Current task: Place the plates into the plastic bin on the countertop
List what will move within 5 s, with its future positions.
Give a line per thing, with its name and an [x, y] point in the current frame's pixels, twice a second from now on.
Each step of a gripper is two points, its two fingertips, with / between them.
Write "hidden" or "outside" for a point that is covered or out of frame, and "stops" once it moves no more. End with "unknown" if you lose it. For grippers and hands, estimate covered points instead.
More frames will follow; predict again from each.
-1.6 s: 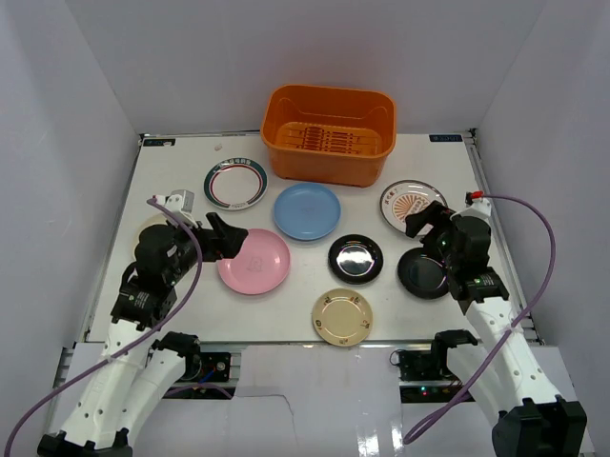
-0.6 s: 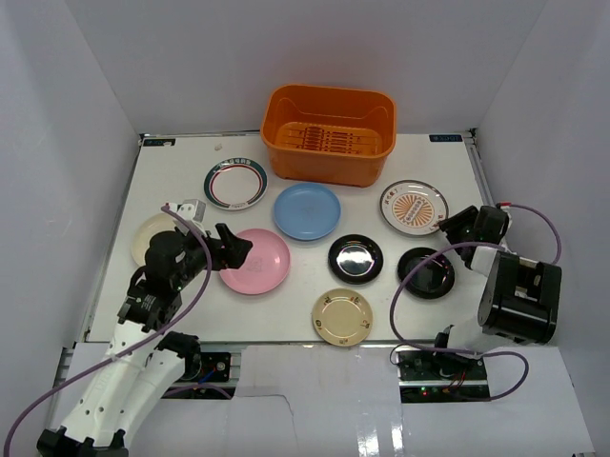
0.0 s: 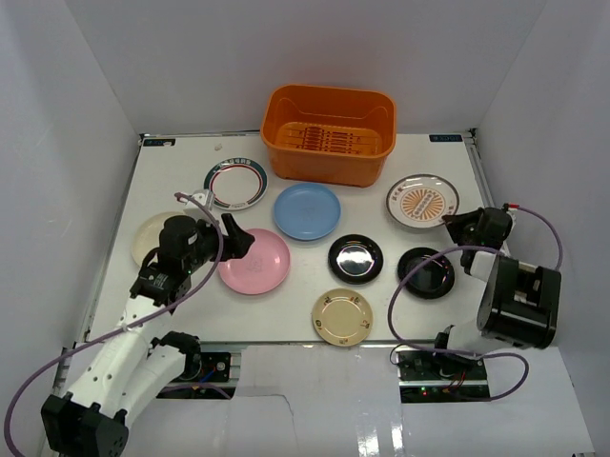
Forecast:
white plate with orange sunburst: [422, 201] [370, 157] [323, 127] [328, 141] [332, 152] [338, 153] [338, 153] [338, 153] [338, 153] [338, 153] hidden
white plate with green rim: [235, 184] [235, 184] [235, 184] [235, 184] [236, 183] [237, 170] [242, 127] [318, 110] [330, 134] [336, 151] [340, 151]
robot's left gripper: [231, 237]/[254, 237] [218, 189]/[240, 177] [191, 187]/[211, 172] [198, 199]/[217, 185] [209, 191]/[215, 186] [208, 184]/[208, 184] [198, 134]/[198, 134] [285, 108]/[285, 108] [302, 132]/[303, 132] [290, 143]/[314, 133] [237, 128]/[267, 119]
robot's right gripper: [445, 216]/[445, 216] [417, 88]/[417, 88] [349, 126]/[349, 126] [350, 147]/[350, 147] [341, 142]/[362, 147] [342, 133]/[363, 134] [363, 180]/[363, 180] [350, 215]/[350, 215] [350, 230]/[351, 230] [351, 230]/[354, 230] [333, 240]/[341, 238]

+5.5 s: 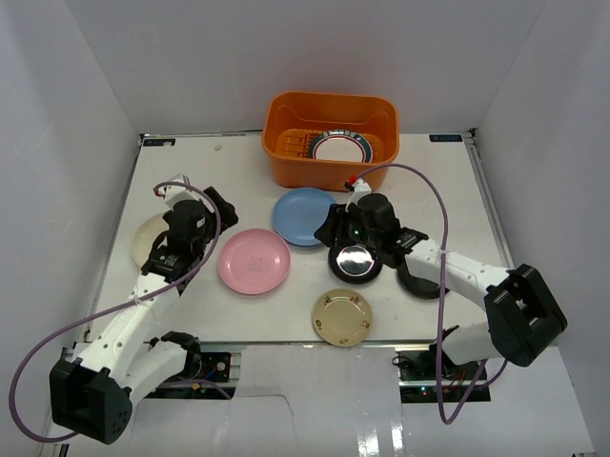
blue plate: [306, 217] [306, 217] [306, 217] [305, 218] [299, 215] [292, 189] [316, 144] [339, 137] [340, 150] stops
cream plate: [166, 242] [166, 242] [166, 242] [165, 240] [162, 237] [161, 235] [161, 235] [161, 235] [167, 234] [182, 224] [193, 197]
robot's left gripper: [204, 220]/[231, 206] [186, 250]/[209, 228] [178, 273]/[196, 247] [175, 284]/[189, 257] [171, 280]/[182, 256] [167, 275]/[177, 247] [168, 279]/[177, 251] [165, 272]/[172, 247] [166, 263]/[167, 259] [165, 255]/[165, 254] [169, 226]/[170, 225]
robot's right gripper: [315, 233]/[327, 232] [317, 223]/[333, 222] [328, 214]/[346, 214] [334, 222]/[344, 223] [335, 212]/[335, 212] [324, 195]/[324, 195] [358, 123]/[358, 123] [365, 139]/[367, 139] [346, 142]/[365, 145] [280, 230]/[297, 223] [278, 264]/[288, 260]

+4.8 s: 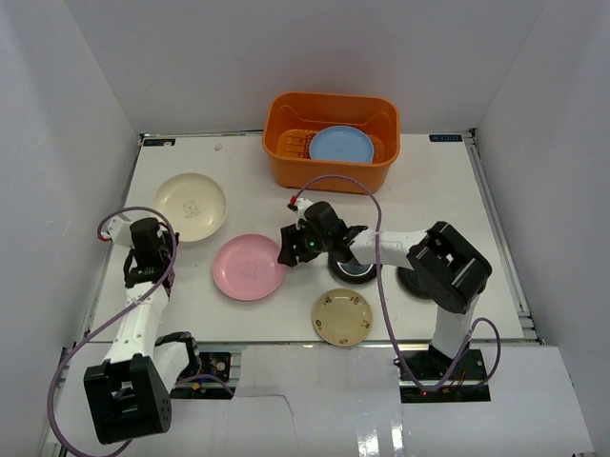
cream plate: [189, 208] [214, 172] [285, 128] [321, 139] [339, 146] stops
pink plate: [249, 268] [258, 277] [286, 279] [301, 279] [320, 220] [327, 139] [329, 139] [334, 147] stops
small beige floral plate: [342, 317] [342, 317] [342, 317] [342, 317] [342, 317] [342, 317] [342, 317] [342, 317] [344, 318] [333, 304] [320, 178]
small black plate: [356, 259] [356, 259] [356, 259] [356, 259] [356, 259] [356, 259] [356, 259] [356, 259] [356, 259] [354, 260] [343, 266]
robot's left gripper: [167, 234]/[168, 232] [183, 193]/[184, 192] [257, 135]/[258, 134] [293, 134]/[296, 133] [281, 135]/[305, 128] [265, 242]/[287, 236] [294, 291]/[316, 290] [309, 306]/[325, 309] [319, 314]/[323, 315] [306, 303]/[306, 303] [293, 177]/[293, 177]
robot's right gripper: [278, 260]/[291, 254] [287, 261]/[287, 261] [319, 259]/[319, 259] [333, 263]/[333, 263] [357, 215]/[357, 215] [364, 128]/[364, 128] [356, 140]/[363, 141] [367, 161]/[371, 161] [372, 246]/[385, 248] [373, 252]/[377, 253] [366, 261]/[366, 261]

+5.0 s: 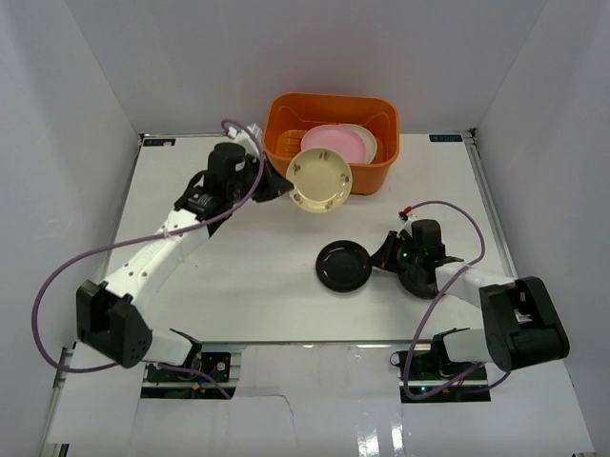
small beige floral plate: [319, 180] [330, 131] [332, 146] [338, 150] [338, 150] hidden hidden hidden hidden hidden hidden
small black plate: [343, 266] [329, 269] [328, 240] [333, 165] [334, 129] [342, 146] stops
small black plate: [425, 273] [425, 273] [425, 273] [425, 273] [425, 273] [425, 273] [425, 273] [422, 278] [376, 207] [333, 109] [333, 141]
robot's left gripper: [292, 186]/[292, 186] [309, 136]/[309, 136] [303, 147]/[317, 143] [266, 110]/[293, 105] [277, 248]/[301, 246] [332, 270]/[355, 274] [386, 281]/[403, 287] [402, 265]/[402, 265] [356, 200]/[356, 200] [307, 109]/[307, 109] [294, 143]/[315, 135]
robot's right gripper: [367, 260]/[367, 260] [353, 261]/[353, 261] [355, 236]/[355, 236] [361, 160]/[361, 160] [354, 130]/[354, 130] [346, 131]/[366, 134] [381, 160]/[381, 160] [378, 197]/[381, 197] [387, 200]/[398, 194] [372, 207]/[382, 203] [363, 213]/[374, 211]

